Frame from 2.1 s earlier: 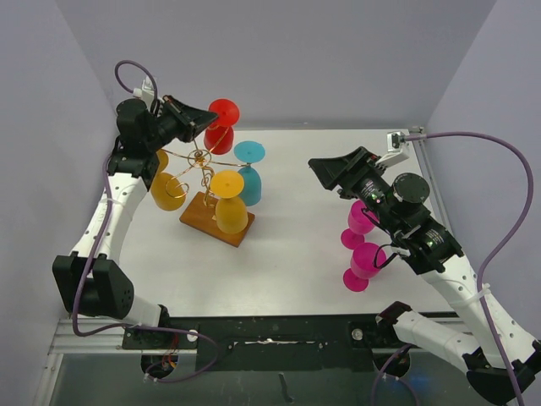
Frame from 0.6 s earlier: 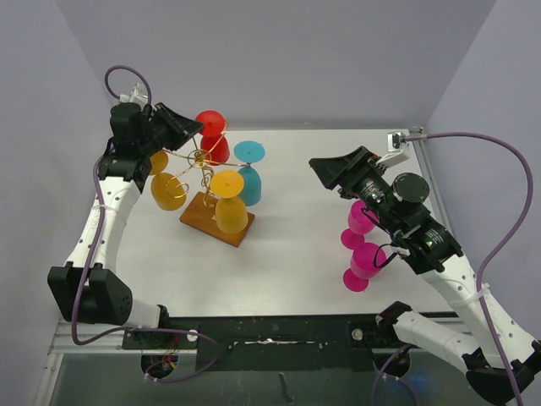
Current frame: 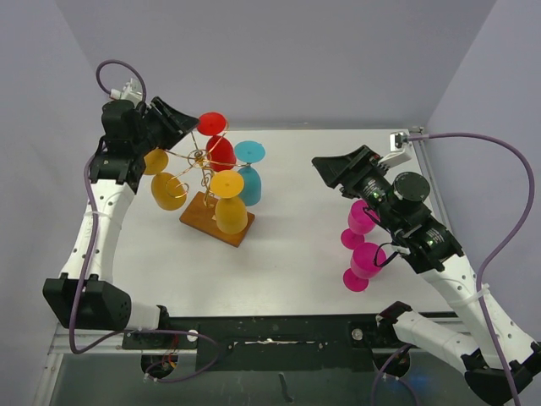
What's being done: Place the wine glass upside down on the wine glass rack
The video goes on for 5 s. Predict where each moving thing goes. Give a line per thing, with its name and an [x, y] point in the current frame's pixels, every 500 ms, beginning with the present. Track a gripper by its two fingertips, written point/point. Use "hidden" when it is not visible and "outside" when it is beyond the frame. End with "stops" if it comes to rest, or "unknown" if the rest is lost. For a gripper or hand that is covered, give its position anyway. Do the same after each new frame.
pink wine glass: [359, 222] [359, 222] [359, 222] [359, 222] [360, 222] [362, 220] [358, 208] [352, 161] [344, 122] [332, 117] [320, 119]
robot's left gripper: [190, 128]/[197, 121] [177, 126]/[192, 119] [161, 168]/[188, 175] [166, 196]/[194, 210] [176, 178]/[204, 195] [188, 153]/[215, 172] [207, 134]/[229, 150] [246, 127]/[259, 134] [261, 120]/[270, 114] [285, 128]/[289, 116] [288, 119]/[289, 110]
robot's right gripper: [315, 159]/[331, 165] [327, 167]/[346, 174] [347, 195]/[372, 202] [348, 204]/[367, 208] [350, 213]/[362, 215] [351, 213]/[354, 214] [351, 195]/[353, 195] [355, 150]/[358, 150] [354, 130]/[357, 129] [348, 126]/[350, 125] [338, 132]/[339, 131]

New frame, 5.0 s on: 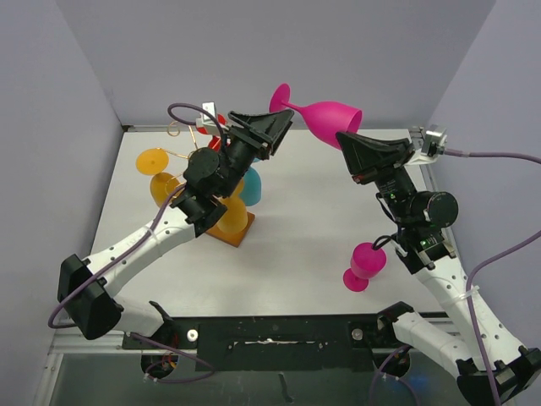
pink wine glass: [321, 118] [316, 122] [317, 121] [312, 123] [311, 124] [303, 124] [277, 119] [279, 135] [286, 147] [290, 150] [295, 148]
robot's left gripper: [288, 120]/[290, 111] [286, 114]/[288, 107] [289, 111]/[291, 103] [289, 113]/[293, 103] [290, 108]/[291, 105] [284, 103]/[286, 101] [265, 95]/[267, 96] [280, 126]/[282, 128] [288, 135]/[291, 138] [293, 140]/[295, 143] [289, 135]/[300, 151]
robot's right gripper: [339, 131]/[341, 130] [330, 139]/[331, 138] [330, 138]/[332, 137] [329, 139]/[331, 137] [327, 146]/[328, 144] [316, 162]/[326, 152] [326, 164]/[341, 158] [316, 155]/[328, 149] [316, 135]/[325, 137] [301, 133]/[305, 136] [304, 134]/[305, 135]

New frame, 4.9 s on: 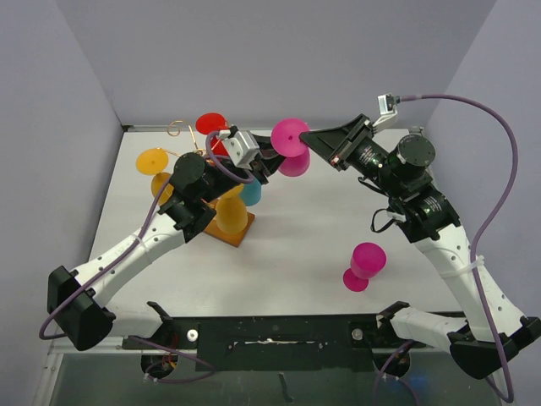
pink wine glass: [292, 149] [302, 145] [305, 151] [301, 158] [296, 160] [293, 160] [292, 155] [285, 134] [228, 88] [141, 81] [145, 122]
robot's left gripper: [294, 140]/[296, 144] [283, 138]/[300, 162] [279, 151]/[288, 163] [276, 159]/[282, 161] [284, 166]/[286, 167] [286, 166]/[286, 166] [286, 164]/[287, 164] [279, 140]/[280, 140] [227, 83]/[228, 83] [142, 79]/[143, 79] [147, 121]/[148, 120]
robot's right gripper: [302, 134]/[303, 135] [311, 136]/[312, 137] [313, 148]/[314, 148] [307, 158]/[309, 158] [303, 161]/[304, 160] [301, 160]/[302, 159] [301, 160]/[302, 159] [302, 160]/[314, 156] [316, 157]/[329, 152] [315, 161]/[329, 156] [315, 161]/[329, 158]

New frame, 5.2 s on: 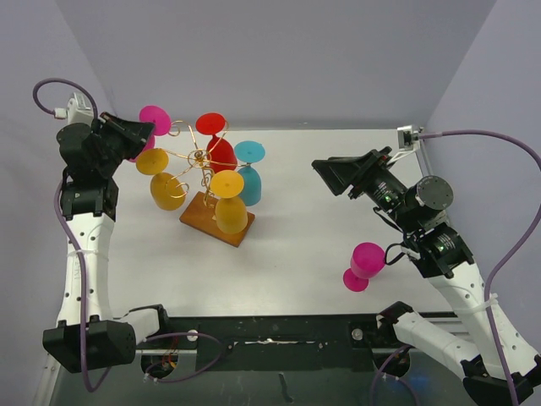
pink wine glass: [146, 135] [157, 142] [174, 147] [180, 144] [178, 137] [174, 138] [171, 137] [168, 134] [163, 138] [161, 144] [168, 150]
robot's left gripper: [151, 125]/[152, 124] [160, 131]/[160, 130] [174, 135]/[175, 134] [179, 131]/[179, 130] [177, 124]/[177, 123] [172, 125]/[172, 124] [171, 123]/[171, 122] [167, 120]/[168, 119] [163, 123]/[163, 122] [159, 128]/[160, 126] [152, 130]/[155, 126]

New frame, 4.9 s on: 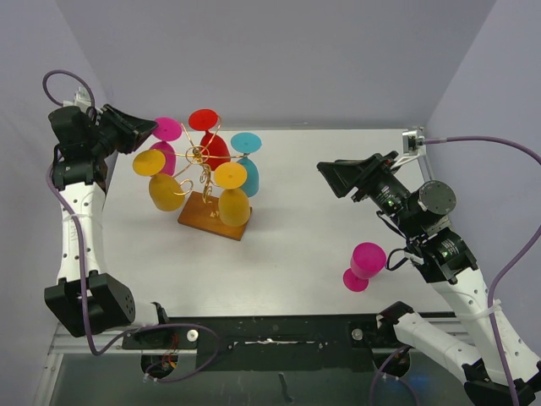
pink wine glass: [163, 150] [178, 151] stops
pink wine glass: [364, 266] [364, 266] [364, 266] [364, 266] [364, 266] [361, 259] [352, 240] [347, 194] [341, 151] [326, 140] [305, 141]
robot's left gripper: [153, 128]/[155, 124] [142, 134]/[149, 125] [144, 126]/[158, 120] [163, 169]/[185, 179] [164, 182]/[186, 193] [157, 177]/[181, 187] [163, 170]/[186, 179] [181, 157]/[198, 168] [194, 138]/[201, 141] [262, 150]/[267, 147] [275, 140]/[280, 138]
robot's right gripper: [320, 163]/[336, 160] [319, 165]/[336, 163] [321, 191]/[345, 194] [337, 223]/[358, 225] [350, 247]/[367, 249] [348, 253]/[355, 254] [348, 245]/[351, 245] [351, 189]/[354, 190] [348, 161]/[350, 161] [344, 154]/[346, 152] [316, 159]/[318, 157]

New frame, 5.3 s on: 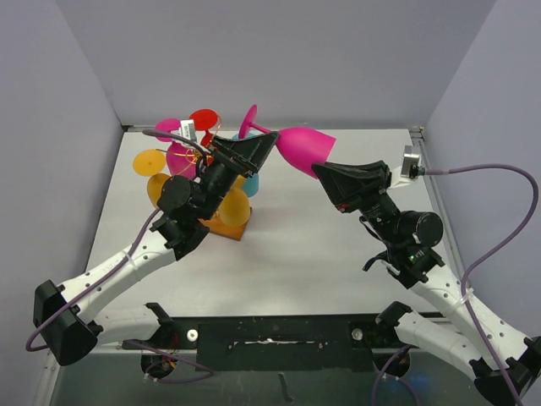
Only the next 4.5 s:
pink wine glass: [295, 144] [290, 147] [285, 150] [275, 156] [249, 173] [211, 196] [193, 210] [191, 215] [185, 211] [190, 205]
robot's left gripper: [270, 134]/[275, 131] [266, 126]/[267, 125] [264, 124]/[265, 123] [257, 126]/[259, 127] [243, 139]/[246, 142] [206, 174]/[210, 177] [196, 192]/[201, 196] [192, 196]/[197, 199] [192, 196]/[197, 199] [185, 195]/[204, 207]
robot's right gripper: [314, 163]/[315, 161] [302, 173]/[303, 170] [297, 180]/[298, 177] [299, 182]/[311, 168] [303, 154]/[319, 143] [263, 153]/[270, 149] [218, 170]/[224, 170] [201, 181]/[204, 182] [197, 184]/[198, 185] [203, 181]/[204, 182]

